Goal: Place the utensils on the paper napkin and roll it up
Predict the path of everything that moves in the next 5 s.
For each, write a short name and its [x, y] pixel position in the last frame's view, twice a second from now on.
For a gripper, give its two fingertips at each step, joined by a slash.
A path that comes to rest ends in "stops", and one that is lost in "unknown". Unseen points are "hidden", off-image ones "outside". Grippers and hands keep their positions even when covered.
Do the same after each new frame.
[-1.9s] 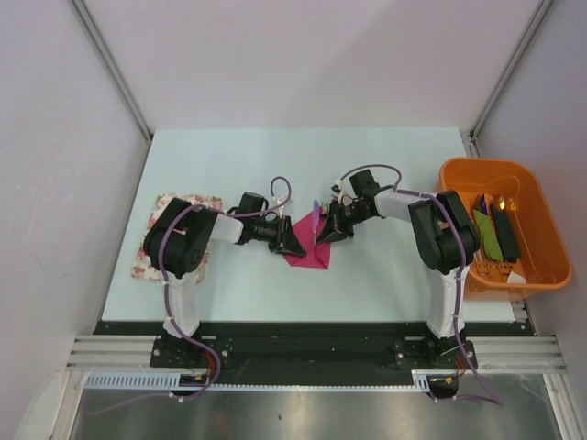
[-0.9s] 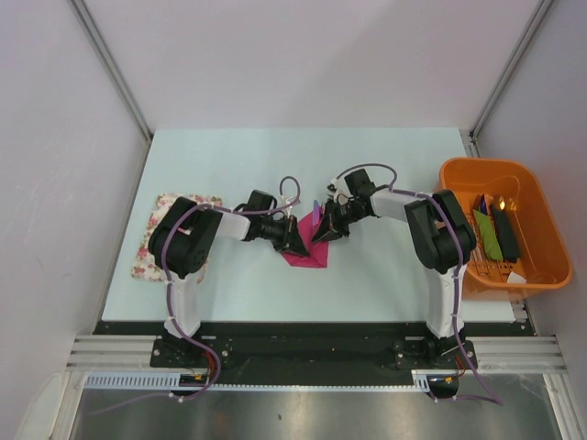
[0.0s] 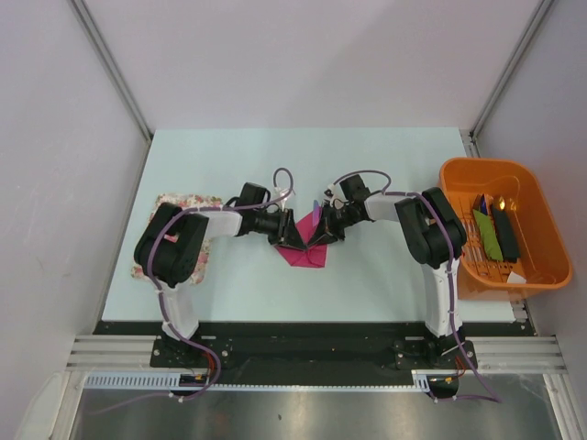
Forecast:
robot's left gripper: [303, 249]/[306, 248] [297, 256]/[302, 255] [304, 260]/[304, 260] [304, 259]/[305, 259] [291, 244]/[296, 242] [296, 228]/[299, 227] [305, 233]/[307, 232] [302, 242]/[302, 242] stops
robot's right gripper: [309, 245]/[309, 245] [309, 243]/[309, 243] [307, 243]/[307, 243] [306, 243]/[306, 243] [298, 237]/[308, 245] [302, 240]/[307, 244] [304, 242]/[307, 244] [307, 239]/[310, 241] [315, 218]/[316, 218] [307, 231]/[307, 231] [310, 236]/[310, 236]

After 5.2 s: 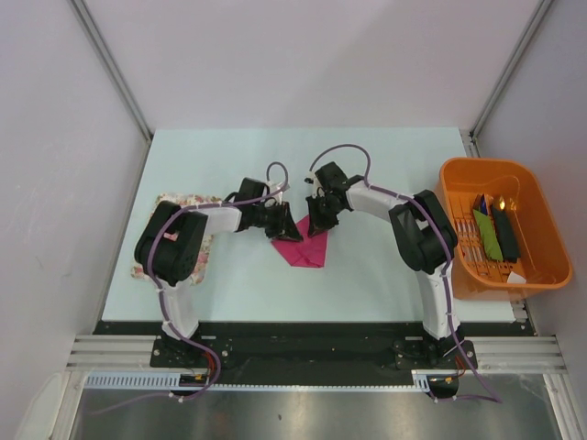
robot's left gripper: [301, 240]/[303, 239] [311, 250]/[312, 249] [308, 252]/[308, 252] [308, 252]/[308, 252] [308, 252]/[309, 251] [309, 244]/[311, 243] [311, 244]/[311, 244] [311, 244]/[311, 244] [311, 244]/[311, 244] [307, 243]/[308, 243] [312, 247]/[313, 247]
robot's right gripper: [310, 237]/[310, 237] [310, 237]/[310, 237] [311, 236]/[311, 236] [313, 228]/[313, 228] [311, 234]/[311, 234] [311, 234]/[311, 234] [312, 232]/[313, 232] [315, 218]/[315, 218] [313, 229]/[313, 229] stops

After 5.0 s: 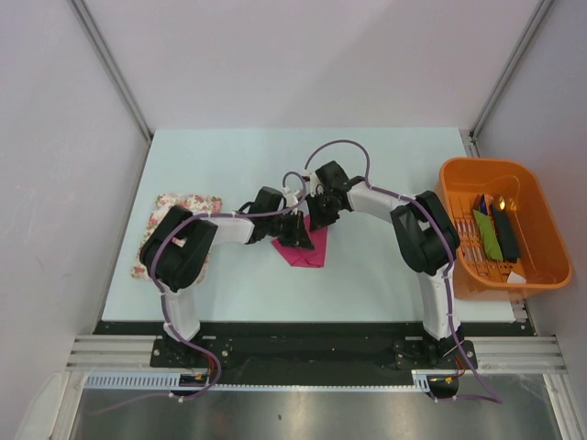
robot's left gripper: [313, 247]/[313, 247] [311, 250]/[311, 250] [310, 250]/[310, 250] [305, 248]/[311, 247] [264, 248]/[279, 242] [291, 242]/[298, 238] [296, 244]/[305, 240] [305, 238]/[313, 234] [293, 246]/[299, 242] [300, 242]/[300, 242] [309, 247]/[310, 247]

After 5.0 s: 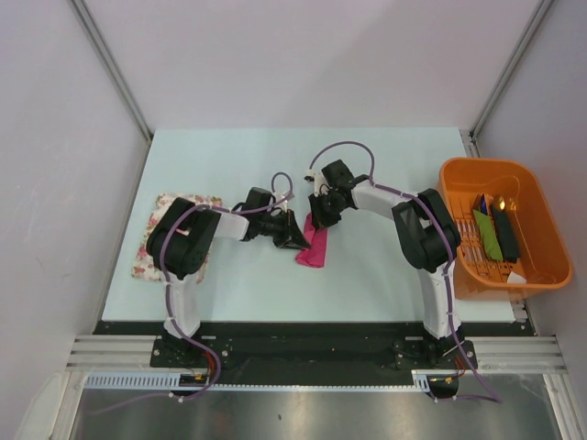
robot's left gripper: [309, 247]/[310, 247] [309, 248]/[309, 248] [309, 248]/[309, 248] [309, 248]/[309, 248] [322, 244]/[322, 244] [329, 244]/[329, 244] [328, 247]/[328, 247] stops
robot's right gripper: [312, 233]/[312, 233] [317, 232]/[317, 232] [320, 226]/[320, 226] [317, 233]/[317, 233] [315, 233]/[315, 233] [315, 233]/[315, 233] [321, 227]/[321, 227] [324, 220]/[330, 222] [323, 229]/[327, 230] stops

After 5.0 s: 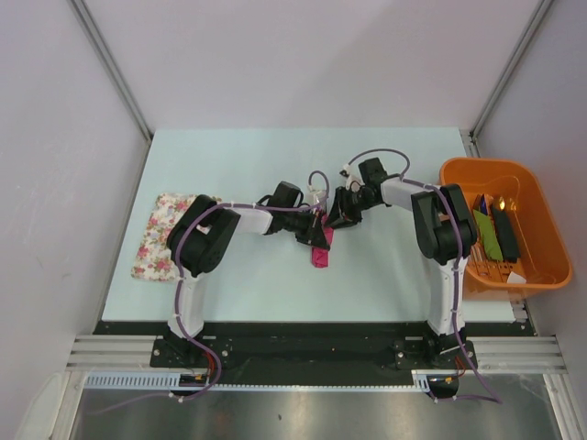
robot's left gripper: [330, 249]/[330, 249] [327, 250]/[334, 253] [310, 234]/[314, 232] [322, 257]/[324, 256] [324, 258]/[326, 257] [325, 255]/[327, 255] [325, 254]/[327, 253] [325, 261]/[326, 261] stops

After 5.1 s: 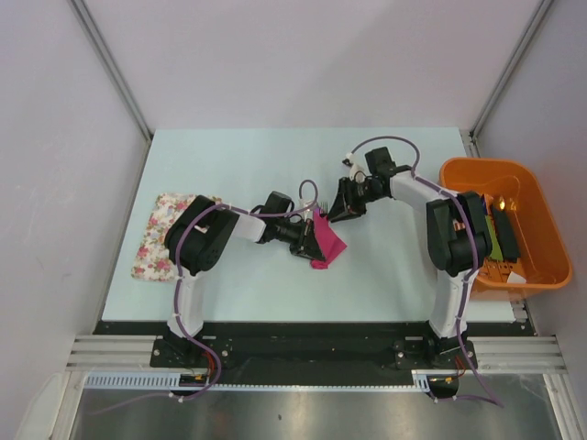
pink paper napkin: [325, 240] [325, 240] [325, 240] [325, 240] [325, 242] [326, 243] [326, 243] [326, 243] [324, 239] [321, 230] [324, 219]
iridescent purple knife: [316, 233] [316, 233] [316, 233] [316, 233] [316, 233] [316, 233] [316, 233] [316, 233] [316, 229] [315, 221] [314, 209]
metal fork: [321, 233] [321, 233] [321, 233] [321, 233] [321, 233] [321, 233] [321, 233] [321, 233] [319, 229] [316, 221] [314, 211]
robot's left gripper: [325, 261]/[325, 261] [325, 261]/[326, 261] [324, 261]/[326, 260] [326, 263]/[328, 262] [326, 265]/[326, 264] [325, 265]/[326, 265] [325, 265]/[326, 264] [325, 263]/[327, 262] [297, 206]/[311, 205] [252, 163]/[273, 165] [246, 166]/[261, 174]
robot's right gripper: [327, 220]/[331, 221] [330, 245]/[332, 246] [331, 246]/[332, 246] [331, 246]/[332, 246] [328, 243]/[333, 244] [324, 224]/[335, 226] [322, 225]/[327, 226] [324, 227]/[324, 227] [322, 223]/[322, 223] [318, 210]/[318, 210] [309, 183]/[309, 183]

